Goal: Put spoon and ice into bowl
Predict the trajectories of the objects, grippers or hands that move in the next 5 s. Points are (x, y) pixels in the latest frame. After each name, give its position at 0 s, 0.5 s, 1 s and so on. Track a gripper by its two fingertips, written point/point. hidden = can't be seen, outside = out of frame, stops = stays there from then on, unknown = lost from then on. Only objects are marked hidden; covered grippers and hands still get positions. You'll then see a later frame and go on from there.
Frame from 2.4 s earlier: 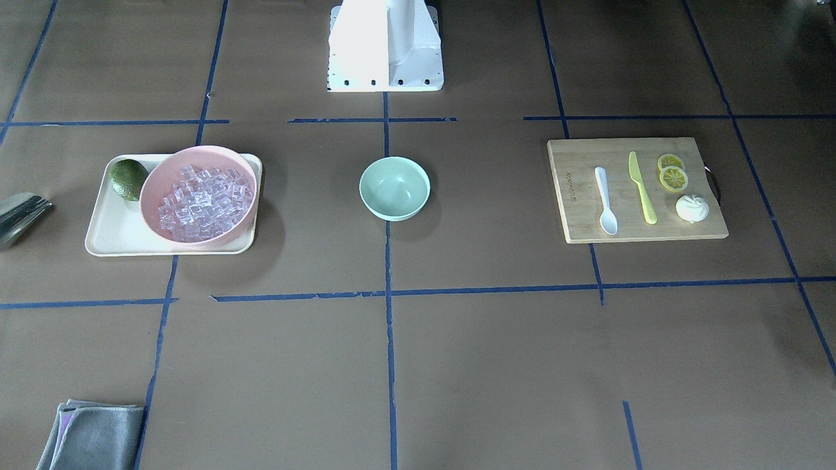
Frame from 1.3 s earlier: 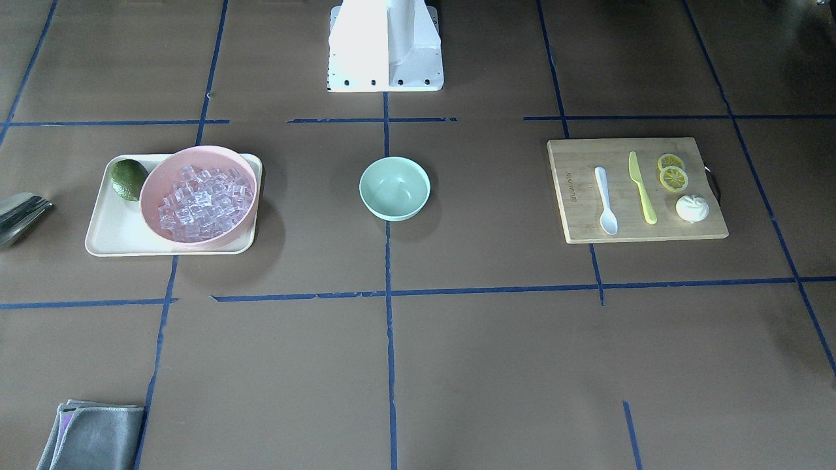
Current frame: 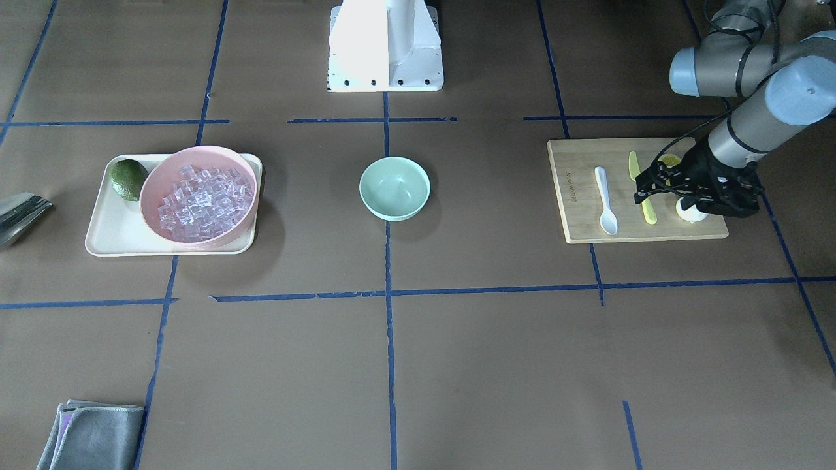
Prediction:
white plastic spoon: (606, 202) (606, 202) (606, 202) (606, 202) (605, 201) (603, 200) (575, 193) (509, 178) (443, 163) (411, 164) (399, 175)
robot's left gripper: (671, 209)/(628, 203) (634, 203)/(593, 198) (625, 202)/(584, 196) (616, 203)/(589, 199) (607, 202)/(596, 201) (604, 201)/(597, 200) (597, 195)/(590, 194) (553, 192)/(545, 192) (451, 163)/(444, 162) (394, 156)/(387, 154) (393, 165)/(385, 163)

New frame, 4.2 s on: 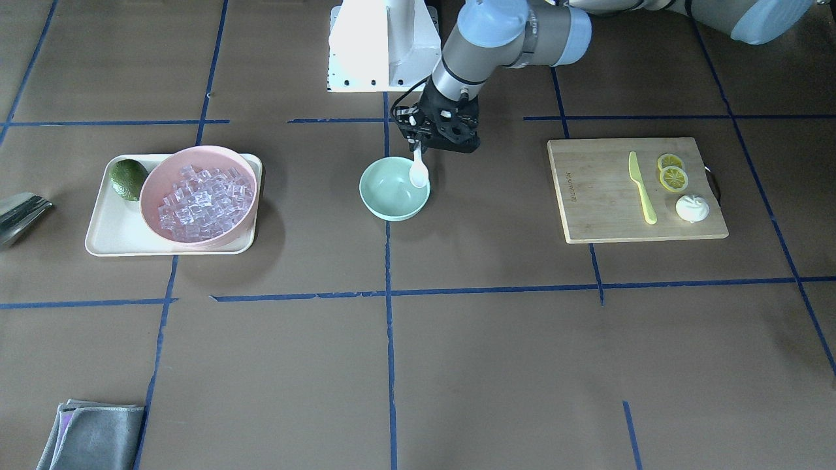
white plastic spoon: (418, 157) (406, 168) (395, 179) stops
robot's left gripper: (421, 153)/(413, 152) (392, 161)/(384, 160) (401, 166)/(379, 162) (451, 178)/(407, 171) (601, 216)/(554, 204) (786, 207)/(735, 193) outside/(822, 158) outside/(831, 151) outside/(830, 151) outside/(829, 151) outside/(823, 149)
robot's right gripper: outside outside outside outside outside outside (12, 159)/outside (147, 168)/(88, 184) (224, 179)/(169, 190) (221, 191)/(168, 199) (227, 206)/(177, 214)

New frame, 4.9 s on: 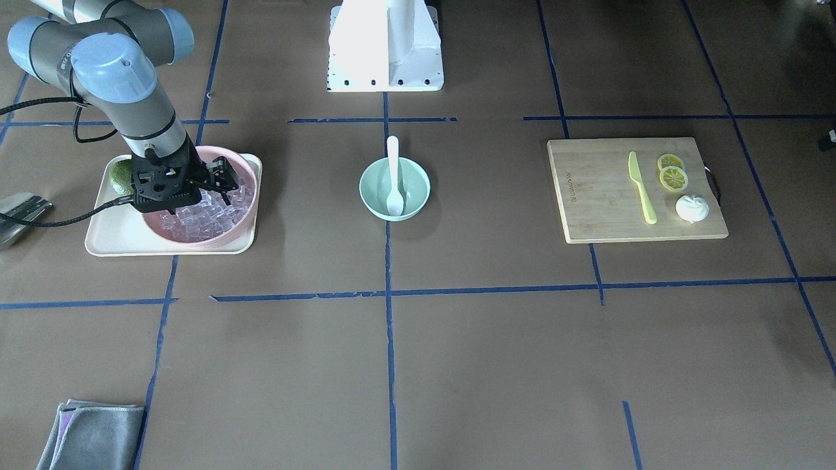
clear ice cube: (212, 196) (212, 196) (212, 196) (222, 193) (235, 189) (281, 186) (356, 185) (389, 189) (392, 199) (395, 208) (395, 208)
robot's right gripper: (225, 205)/(174, 213) (230, 201)/(184, 210) (221, 199)/(182, 206) (211, 202)/(196, 205) (226, 196)/(213, 198) (290, 188)/(276, 189) (378, 191)/(365, 189) (397, 192)/(385, 190) (398, 194)/(385, 191) (405, 193)/(384, 189) (411, 196)/(369, 190)

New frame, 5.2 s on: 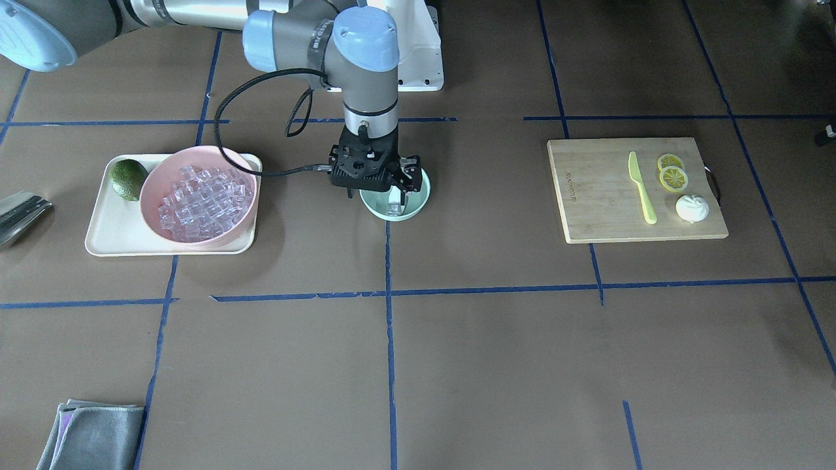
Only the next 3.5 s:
robot's left gripper: outside/(820, 144) outside/(831, 146) outside outside stops
robot's right gripper: (402, 205)/(353, 199) (292, 240)/(237, 238) (149, 245)/(85, 252) (1, 236)/outside outside outside outside outside

